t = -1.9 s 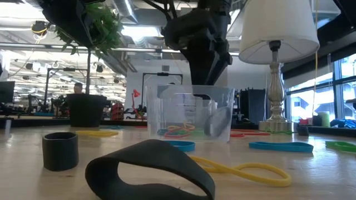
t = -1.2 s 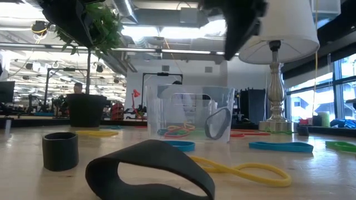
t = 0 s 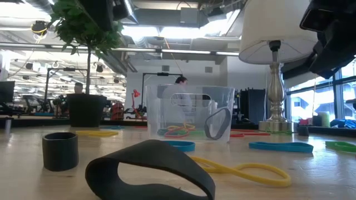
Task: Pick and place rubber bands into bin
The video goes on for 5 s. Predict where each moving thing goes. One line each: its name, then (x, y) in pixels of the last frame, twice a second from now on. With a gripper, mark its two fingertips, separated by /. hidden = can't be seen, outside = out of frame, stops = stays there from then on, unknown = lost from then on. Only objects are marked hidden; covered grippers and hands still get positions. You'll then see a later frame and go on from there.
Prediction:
red rubber band: hidden hidden hidden hidden hidden hidden hidden (184, 71) (183, 102) (173, 128) (169, 131)
robot's left gripper: (107, 32)/(106, 31) outside outside outside outside outside (144, 17)/(144, 17) (176, 33)/(176, 33) (184, 89)/(184, 89) (182, 112)/(183, 111) (184, 83)/(187, 82)
robot's right gripper: (313, 69)/(313, 69) (314, 70)/(313, 70) (314, 70)/(313, 70) (314, 69)/(313, 70) (314, 69)/(313, 70) (313, 68)/(312, 69) (311, 65)/(311, 66) (299, 66)/(299, 67) (289, 67)/(288, 68) (287, 73)/(286, 74) (287, 76)/(287, 77)

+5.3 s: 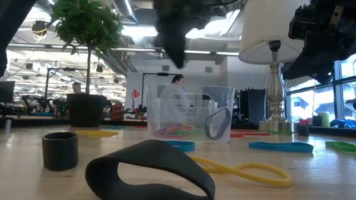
green rubber band: (342, 147) (342, 147) (342, 147) (342, 147) (342, 147) (341, 145) (317, 136) (258, 120) (200, 104) (199, 113) (198, 122)
robot's left gripper: (179, 68)/(180, 67) (127, 44)/(127, 44) (126, 6)/(126, 5) (58, 21)/(58, 21) (35, 48)/(35, 48) (27, 58)/(26, 58) (19, 59)/(19, 59) (18, 60)/(17, 60) (17, 62)/(16, 62) (25, 63)/(25, 63) (35, 58)/(34, 57)
robot's right gripper: (287, 76)/(287, 77) (287, 75)/(287, 76) (286, 75)/(286, 75) (285, 67)/(285, 67) (344, 120)/(352, 121) (343, 156)/outside (318, 106)/(319, 106) (219, 49)/(219, 49) (199, 97)/(200, 97) (203, 99)/(210, 100) (216, 74)/(222, 76)

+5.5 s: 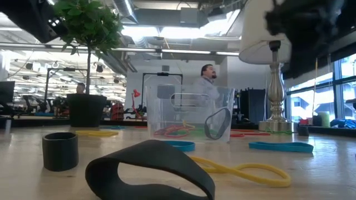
blue rubber band: hidden hidden hidden hidden hidden hidden (114, 57) (168, 57) (181, 91) (180, 125) (181, 127)
robot's left gripper: (45, 38)/(45, 38) (69, 32)/(69, 32) (36, 72)/(36, 72) outside outside outside (103, 49)/(103, 49) (187, 34)/(187, 34) (185, 83)/(185, 83) (178, 97)/(178, 96) (182, 75)/(184, 71)
robot's right gripper: (291, 77)/(293, 79) (319, 88)/(321, 92) (319, 88)/(319, 91) (319, 88)/(318, 91) (318, 87)/(317, 90) (314, 84)/(313, 87) (296, 79)/(297, 83) (294, 81)/(294, 81) (290, 84)/(291, 85) stops

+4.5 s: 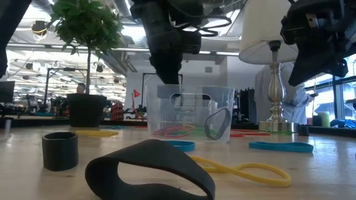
robot's left gripper: (178, 97)/(178, 96) (182, 75)/(184, 71) (154, 26)/(154, 26) (108, 51)/(108, 51) (66, 77)/(66, 77) (93, 64)/(93, 64) (106, 61)/(106, 61) (110, 57)/(110, 57) stops
robot's right gripper: (291, 84)/(291, 85) (291, 84)/(291, 85) (291, 84)/(291, 85) (284, 66)/(284, 66) outside outside outside outside outside (329, 49)/(329, 49) (190, 42)/(190, 42)

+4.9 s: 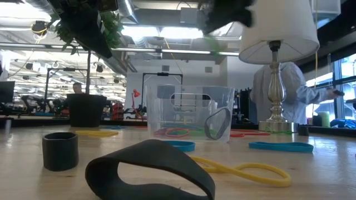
green rubber band: (214, 46) (192, 100) (191, 116) (191, 126) stops
wide black rubber band: (60, 151) (60, 151) (60, 151) (60, 151) (60, 151) (60, 151) (60, 151) (76, 104) (134, 66) (184, 80) (181, 121)
robot's left gripper: (111, 57)/(111, 57) (111, 57)/(110, 57) (111, 57)/(111, 57) (113, 43)/(113, 43) (122, 20)/(121, 20) (108, 71)/(93, 60) (90, 130)/(68, 128) (58, 144)/(57, 144) (154, 39)/(154, 38) (184, 85)/(184, 85) (182, 101)/(182, 99)
robot's right gripper: (203, 34)/(203, 34) (191, 92)/(191, 92) (191, 87)/(197, 91) (236, 47)/(237, 52) (312, 71)/(312, 76) (319, 75)/(317, 79) (319, 75)/(317, 79) (319, 75)/(317, 79) (314, 72)/(312, 76) (299, 70)/(299, 74) (296, 70)/(296, 74)

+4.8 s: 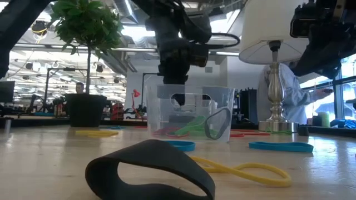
red rubber band: (249, 134) (249, 134) (249, 134) (249, 134) (249, 134) (249, 127) (250, 103) (204, 84) (181, 92) (173, 113) (172, 124)
robot's left gripper: (182, 105)/(182, 103) (164, 74)/(165, 72) (121, 69)/(121, 69) (92, 90)/(92, 90) (97, 89)/(97, 89) (101, 91)/(101, 90) (104, 90)/(104, 90) stops
robot's right gripper: (297, 70)/(296, 74) (296, 70)/(295, 74) (274, 68)/(273, 73) (247, 95)/(246, 98) (252, 135)/(246, 133) (250, 139)/(250, 139) (244, 94)/(244, 94) (195, 57)/(195, 57) (183, 97)/(184, 98) (186, 97)/(188, 99) (191, 87)/(192, 89)

